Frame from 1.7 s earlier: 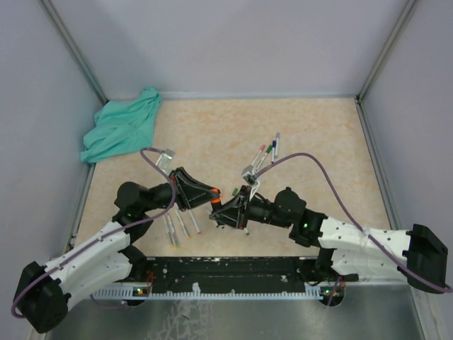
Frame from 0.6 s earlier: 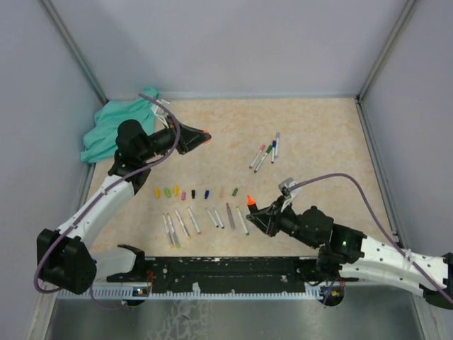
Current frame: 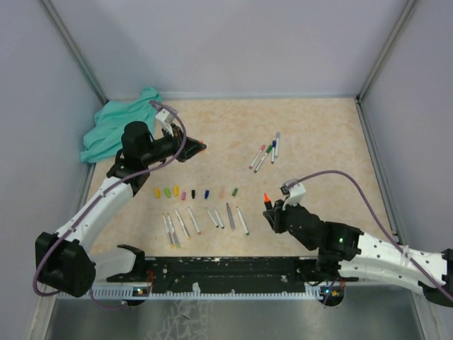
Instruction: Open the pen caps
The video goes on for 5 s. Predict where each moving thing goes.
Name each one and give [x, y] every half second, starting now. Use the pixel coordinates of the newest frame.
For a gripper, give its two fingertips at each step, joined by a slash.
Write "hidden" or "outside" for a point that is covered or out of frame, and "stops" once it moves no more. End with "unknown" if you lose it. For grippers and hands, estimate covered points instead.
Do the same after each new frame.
black highlighter with orange tip: [270, 207] [265, 210] [259, 213] [257, 215] [253, 219] [250, 222] stops
orange highlighter cap: [202, 146] [202, 146] [202, 147] [202, 147] [202, 148] [204, 149] [221, 165] [243, 191] stops
robot's left gripper: [204, 144]/[204, 145] [202, 145]/[203, 146] [202, 145]/[203, 146] [202, 146]/[203, 146] [202, 146]/[203, 146] [204, 147]/[205, 147] [221, 161]/[222, 162] [244, 189]/[245, 190] [250, 193]/[252, 193] [245, 189]/[250, 191] [241, 170]/[251, 173]
robot's right gripper: [266, 212]/[268, 211] [268, 211]/[270, 210] [256, 217]/[258, 217] [255, 221]/[258, 220] [252, 219]/[258, 218] [248, 210]/[255, 208] [247, 209]/[253, 206] [262, 203]/[268, 201] [266, 207]/[273, 205] stops

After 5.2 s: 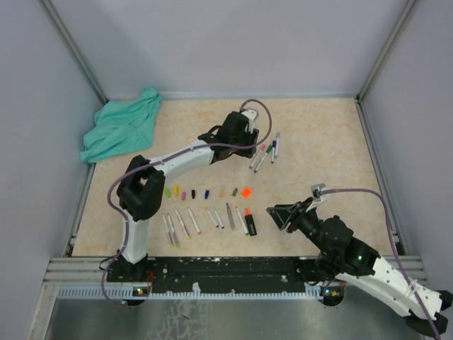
white pen with pink tip: [256, 158] [256, 158] [257, 158] [256, 157] [251, 155] [240, 152] [235, 148] [226, 145] [211, 169] [207, 185] [206, 189]
pink pen cap: [263, 147] [263, 147] [263, 147] [263, 147] hidden hidden hidden [226, 132] [214, 155] [208, 168] [207, 172]
robot's left gripper: [244, 147]/[254, 151] [244, 157]/[252, 160] [249, 158]/[257, 161] [251, 161]/[256, 164] [246, 159]/[248, 160] [232, 156]/[237, 158] [235, 156]/[235, 156] [223, 146]/[223, 146] [209, 181]/[209, 181] [207, 195]/[207, 195] [206, 199]/[206, 199]
robot's right gripper: [268, 207]/[275, 205] [270, 206]/[278, 204] [271, 206]/[278, 204] [271, 206]/[278, 204] [270, 207]/[278, 204] [270, 207]/[277, 205] [270, 208]/[277, 205] [259, 210]/[266, 206] [239, 198]/[246, 193] [211, 188]/[219, 183] [196, 189]/[203, 184]

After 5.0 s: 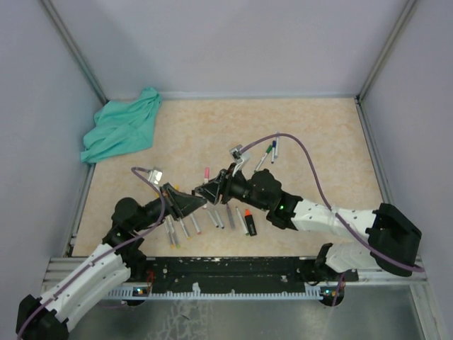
white pen with pink tip: [206, 189] [203, 189] [202, 190] [209, 194] [220, 204] [224, 213] [221, 215] [219, 216] [219, 216] [222, 214] [241, 212]
pink pen cap: [207, 172] [204, 172] [202, 173] [208, 176] [219, 187] [221, 196] [218, 199] [216, 200] [216, 199] [215, 193] [205, 172]
robot's left gripper: [205, 199]/[205, 199] [203, 199]/[203, 199] [203, 199]/[203, 199] [202, 202]/[204, 206] [205, 201]/[207, 210] [216, 196]/[217, 201] [220, 195]/[220, 198] [220, 197]/[220, 199] [222, 199]/[222, 199] [221, 191]/[221, 191] [205, 129]/[205, 129]
robot's right gripper: [195, 189]/[202, 184] [192, 192]/[196, 190] [194, 191]/[196, 190] [199, 194]/[200, 193] [215, 207]/[217, 205] [217, 214]/[218, 212] [213, 218]/[214, 216] [211, 219]/[212, 217] [211, 219]/[212, 217] [212, 215]/[213, 213] [221, 224]/[222, 223]

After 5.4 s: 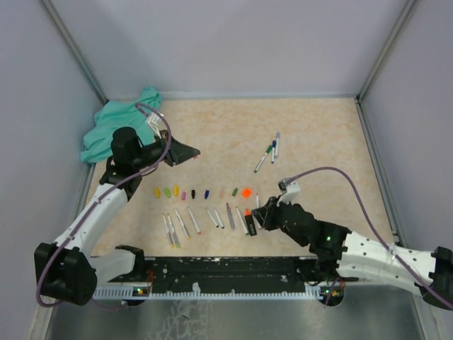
white pen with pink tip: [258, 211] [270, 221] [270, 224] [266, 226] stops
pink pen cap: [195, 154] [190, 165] hidden hidden [193, 176] [214, 190] hidden hidden [259, 193] stops
robot's left gripper: [198, 151]/[198, 151] [190, 165]/[190, 165] [187, 165]/[187, 165] [187, 166]/[187, 166] [192, 170]/[192, 170] [219, 195]/[219, 195] [250, 193]/[250, 193] [261, 192]/[261, 192] [257, 191]/[262, 192] [250, 167]/[266, 174] [253, 154]/[261, 159]
robot's right gripper: [253, 211]/[255, 210] [268, 223]/[270, 222] [267, 224]/[269, 223] [264, 223]/[270, 223] [256, 215]/[261, 214] [264, 215]/[269, 215] [279, 209]/[284, 210] [284, 207]/[289, 209] [284, 207]/[289, 209] [283, 208]/[288, 209] [280, 208]/[284, 209]

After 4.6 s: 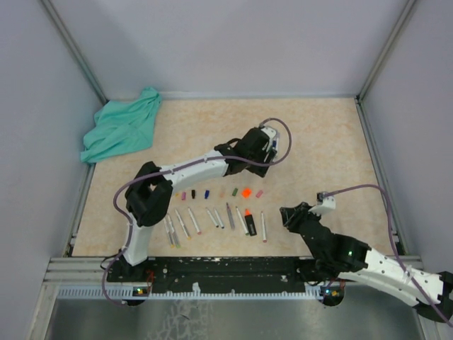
white pen with green tip: hidden [262, 161] [254, 162] [246, 164] [236, 166] [232, 165] [227, 150] [212, 171] [208, 184] [209, 186] [211, 190]
green pen cap: hidden hidden hidden hidden hidden hidden [234, 130] [215, 156] [207, 166] [208, 168] [208, 171]
robot's left gripper: [250, 160]/[265, 168] [254, 159]/[263, 164] [256, 163]/[259, 165] [243, 167]/[244, 167] [227, 168]/[232, 171] [235, 163]/[235, 163] [232, 150]/[232, 150] [211, 172]/[211, 172] [210, 182]/[210, 182] [211, 185]/[211, 185] [208, 184]/[211, 189]
robot's right gripper: [282, 208]/[287, 209] [279, 208]/[284, 209] [279, 209]/[284, 209] [278, 209]/[283, 210] [278, 209]/[283, 210] [278, 210]/[283, 210] [261, 213]/[270, 210] [232, 211]/[240, 202] [206, 203]/[215, 194] [200, 196]/[206, 192] [203, 196]/[204, 196]

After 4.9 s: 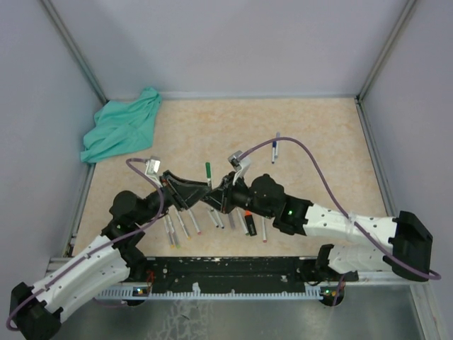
white pen with green tip: [210, 188] [213, 200] [215, 209] [215, 208] [214, 205] [216, 204] [225, 206] [241, 209] [262, 211] [282, 213] hidden
green pen cap: [208, 170] [210, 181] [212, 190] [211, 189] [209, 186] [209, 173] [207, 151] [201, 134] [200, 142] [198, 149] [197, 152]
robot's left gripper: [209, 185]/[211, 188] [214, 189]/[216, 198] [219, 193]/[218, 199] [218, 192]/[218, 192] [214, 185]/[214, 185] [215, 182]/[215, 182] [210, 137]/[210, 137] [206, 136]/[206, 136] [202, 152]/[202, 152] stops
robot's right gripper: [202, 196]/[203, 195] [208, 212]/[209, 212] [206, 218]/[206, 217] [205, 219]/[206, 218] [208, 212]/[211, 206] [206, 206]/[207, 205] [215, 218]/[216, 217] [242, 207]/[243, 207] [272, 207]/[273, 207] [283, 215]/[284, 215] [276, 219]/[277, 219]

